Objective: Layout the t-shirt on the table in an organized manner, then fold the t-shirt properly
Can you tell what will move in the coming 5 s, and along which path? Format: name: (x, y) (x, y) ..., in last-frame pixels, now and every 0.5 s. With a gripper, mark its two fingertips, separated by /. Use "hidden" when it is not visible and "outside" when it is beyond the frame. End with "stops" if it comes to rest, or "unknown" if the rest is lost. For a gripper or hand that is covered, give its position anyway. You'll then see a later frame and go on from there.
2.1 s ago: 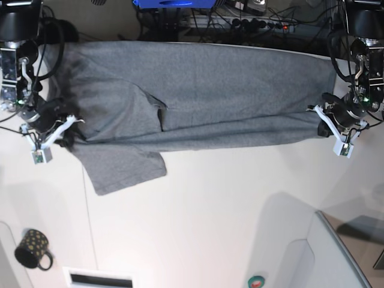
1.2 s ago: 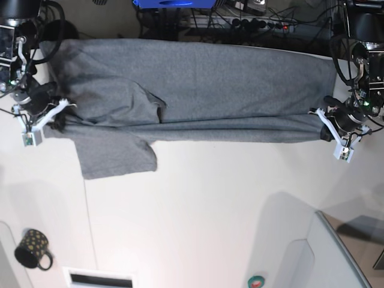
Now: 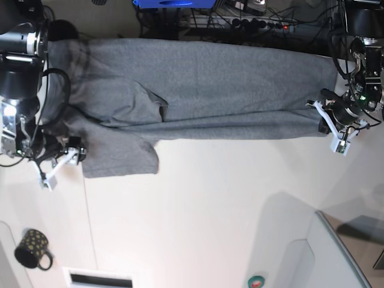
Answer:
grey t-shirt: (179, 96) (179, 96) (179, 97) (177, 97) (178, 97) (184, 93) (183, 91) (183, 90) (181, 89) (179, 86) (179, 84)
robot's left gripper: (322, 131)/(322, 131) (320, 130)/(319, 130) (320, 130)/(319, 130) (322, 139)/(321, 138) (321, 145)/(320, 145) (325, 145)/(324, 145) (315, 127)/(314, 126) (321, 131)/(320, 130) (322, 118)/(321, 117) (324, 109)/(324, 109) (320, 101)/(319, 101)
robot's right gripper: (82, 159)/(64, 156) (95, 158)/(77, 155) (84, 156)/(83, 155) (78, 178)/(77, 178) (73, 174)/(72, 174) (62, 130)/(62, 130) (77, 90)/(76, 90) (79, 83)/(78, 84) (84, 77)/(84, 77) (84, 77)/(83, 77) (89, 71)/(88, 71)

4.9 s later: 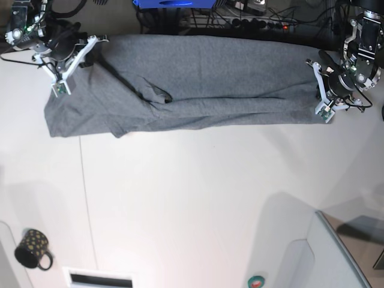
robot's left gripper: (319, 99)/(319, 99) (319, 107)/(318, 106) (319, 106)/(318, 106) (319, 106)/(319, 105) (319, 104)/(318, 104) (319, 105)/(318, 105) (317, 103)/(316, 102) (319, 86)/(319, 85) (332, 99)/(314, 80) (319, 72)/(319, 72) (315, 81)/(315, 81)
robot's right gripper: (90, 68)/(89, 68) (91, 61)/(91, 61) (102, 57)/(101, 57) (107, 52)/(99, 53) (95, 106)/(85, 108) (88, 128)/(87, 129) (87, 131)/(86, 131) stops

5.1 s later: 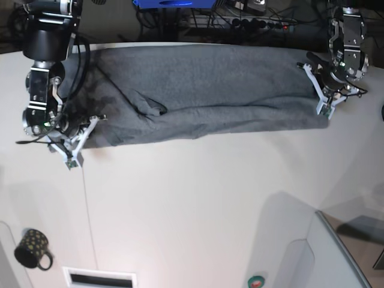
grey t-shirt: (181, 92) (182, 118) (181, 117) (181, 117) (181, 117) (181, 117) (179, 116) stops
robot's left gripper: (314, 90)/(314, 90) (311, 121)/(311, 121) (326, 133)/(326, 132) (354, 99)/(354, 99) (357, 98)/(357, 98) (357, 92)/(357, 92) (361, 102)/(361, 102) (361, 101)/(360, 101) (362, 103)/(362, 103) (359, 105)/(359, 105) (311, 119)/(311, 119)
robot's right gripper: (87, 134)/(86, 135) (83, 153)/(82, 153) (84, 174)/(75, 175) (114, 165)/(93, 174) (122, 167)/(108, 173) (113, 163)/(112, 164) (107, 131)/(106, 132) (120, 118)/(119, 118) (127, 94)/(126, 95) (135, 95)/(118, 107) (85, 144)/(83, 144)

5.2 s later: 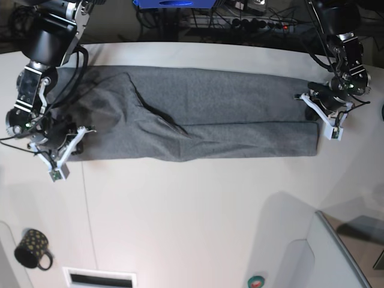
robot's left gripper: (309, 118)/(308, 118) (311, 123)/(311, 123) (322, 137)/(322, 137) (337, 162)/(324, 160) (321, 161)/(307, 159) (318, 161)/(304, 160) (313, 161)/(309, 160) (307, 158)/(307, 158) (313, 159)/(313, 159) (323, 164)/(307, 162) (315, 161)/(300, 160)
robot's right gripper: (79, 154)/(79, 154) (67, 145)/(67, 145) (72, 163)/(71, 163) (73, 157)/(72, 157) (73, 156)/(72, 156) (73, 156)/(72, 156) (73, 156)/(72, 157) (73, 156)/(72, 156) (73, 157)/(72, 157) (81, 159)/(81, 159) (81, 159)/(81, 159)

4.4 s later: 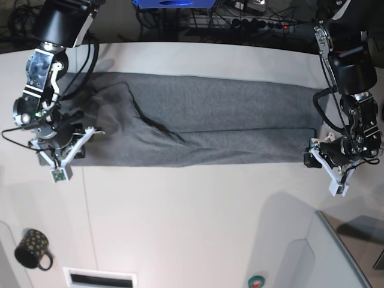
robot's left gripper: (324, 164)/(307, 162) (317, 162)/(302, 160) (312, 156)/(300, 155) (310, 155)/(310, 155) (311, 128)/(310, 127) (313, 119)/(312, 118) (326, 123)/(316, 118) (306, 143)/(306, 143) (300, 117)/(300, 117) (304, 105)/(304, 104) (302, 98)/(301, 98)
robot's right gripper: (80, 159)/(79, 159) (81, 159)/(81, 159) (80, 159)/(80, 159) (81, 159)/(80, 159) (81, 159)/(80, 159) (85, 156)/(85, 156) (85, 157)/(84, 157) (85, 156)/(84, 156) (84, 156)/(84, 156) (85, 155)/(84, 155) (87, 139)/(86, 139)

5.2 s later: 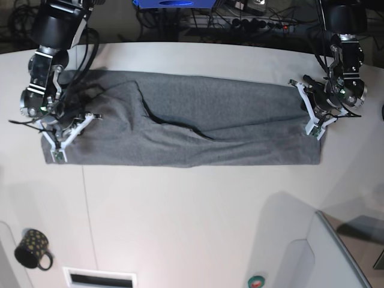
robot's left gripper: (304, 106)/(304, 106) (355, 96)/(355, 96) (377, 77)/(377, 77) (378, 79)/(378, 79) (380, 80)/(380, 80) (379, 80)/(379, 80) (361, 123)/(361, 123) (299, 147)/(299, 147) (290, 130)/(290, 130) (298, 110)/(298, 110) (320, 119)/(320, 119)
robot's right gripper: (80, 136)/(79, 136) (137, 156)/(137, 156) (200, 153)/(199, 154) (212, 117)/(211, 117) (238, 135)/(238, 136) (240, 108)/(240, 109) (247, 110)/(246, 110) (211, 141)/(210, 142) (189, 157)/(189, 157) (187, 153)/(186, 153) (186, 153)/(186, 153)

